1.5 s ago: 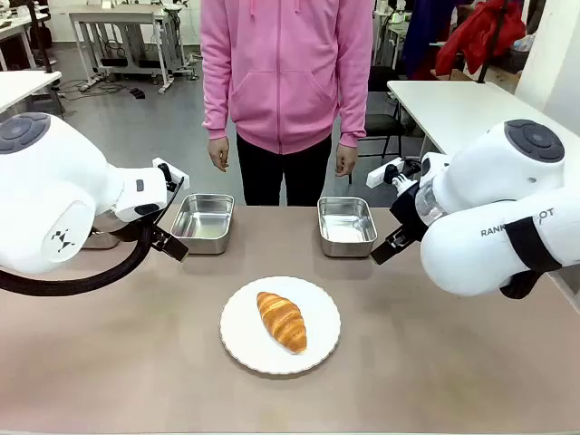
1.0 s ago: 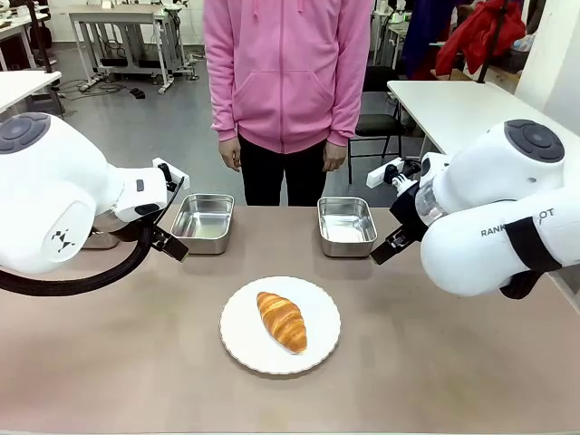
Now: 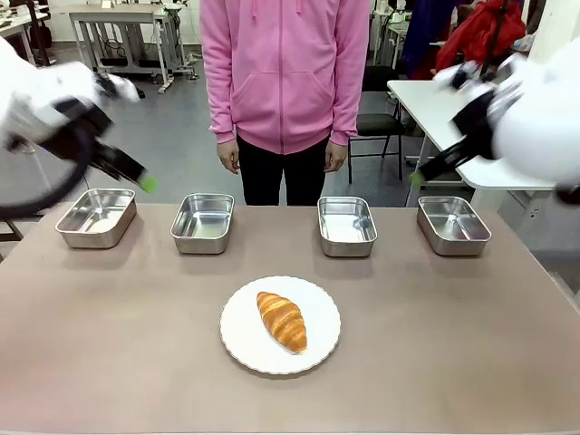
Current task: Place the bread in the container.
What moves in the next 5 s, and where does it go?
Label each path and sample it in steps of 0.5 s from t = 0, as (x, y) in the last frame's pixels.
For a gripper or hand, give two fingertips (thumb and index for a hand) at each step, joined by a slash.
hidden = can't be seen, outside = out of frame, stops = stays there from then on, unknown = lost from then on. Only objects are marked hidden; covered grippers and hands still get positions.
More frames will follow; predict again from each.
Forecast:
robot's left gripper: (153, 192)/(125, 179) (50, 150)/(48, 137) (60, 147)/(57, 134) (6, 121)/(7, 112) outside outside/(2, 100) stops
robot's right gripper: (443, 168)/(410, 184) (537, 129)/(509, 141) (531, 128)/(503, 141) (568, 112)/(542, 122) outside/(558, 114) stops

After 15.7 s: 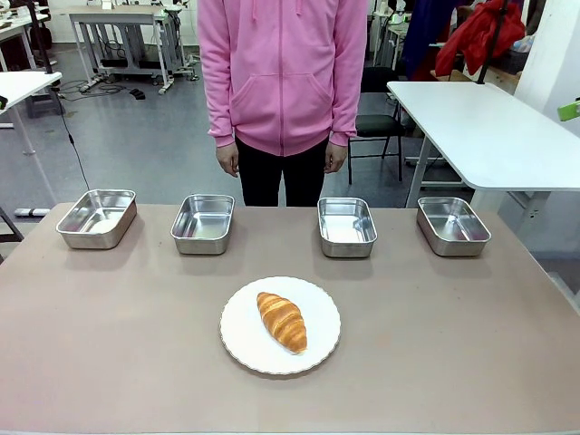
hand on the left: (236, 171)/(237, 177) (236, 171)/(237, 176) (237, 170)/(237, 176) (230, 175)/(227, 182) (223, 179)/(217, 189) (219, 182)/(211, 193) stops
hand on the right: (326, 168)/(325, 172) (327, 167)/(325, 172) (327, 167)/(325, 171) (331, 166)/(329, 171) (336, 165)/(333, 170) (341, 166)/(338, 170) (349, 167)/(346, 172) (357, 169)/(353, 174) (339, 166)/(336, 170) (330, 164)/(328, 168) (323, 162)/(322, 167)
robot's left gripper: outside/(4, 101) outside/(4, 101) outside/(4, 101) outside/(4, 101) outside/(4, 101) outside/(4, 101) outside/(4, 101) outside/(4, 101) (17, 88)/(21, 84) (170, 94)/(143, 99) (252, 182)/(214, 187)

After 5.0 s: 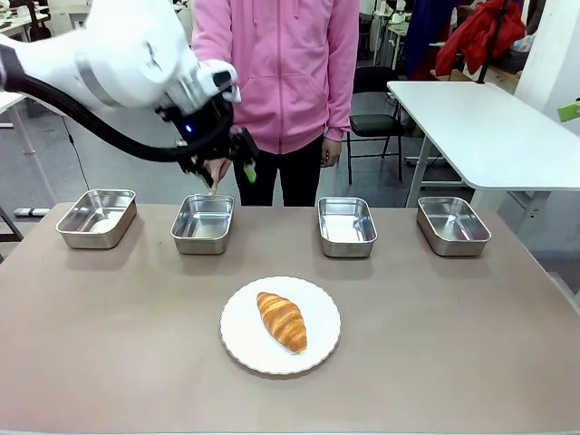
robot's left gripper: (252, 182)/(214, 187) (256, 189)/(217, 194) (273, 214)/(230, 218) (293, 254)/(247, 263) (303, 285)/(258, 301) (299, 290)/(254, 307) (301, 298)/(258, 317) (302, 311)/(260, 330) (303, 317)/(266, 334) (298, 321)/(271, 333) (297, 321)/(272, 332)

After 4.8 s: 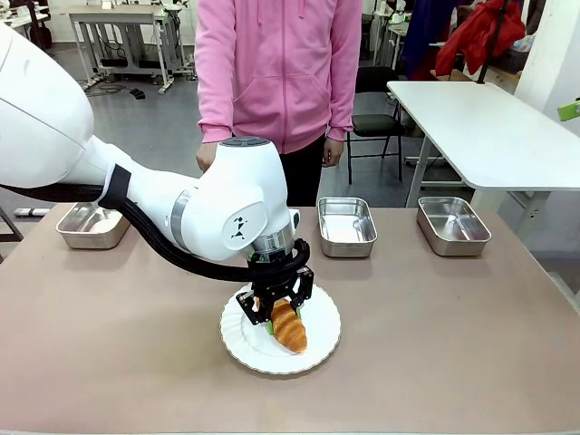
golden croissant: (284, 323) (282, 316) (246, 238) (209, 220) (187, 208) (192, 213) (191, 213) (191, 208) (198, 227) stops
robot's left gripper: (297, 321)/(272, 332) (294, 311)/(269, 321) (258, 234)/(232, 242) (199, 205)/(175, 209) (202, 209)/(179, 212) (209, 215)/(188, 217) (205, 215)/(185, 216) (207, 209)/(181, 210) (214, 206)/(180, 208) stops

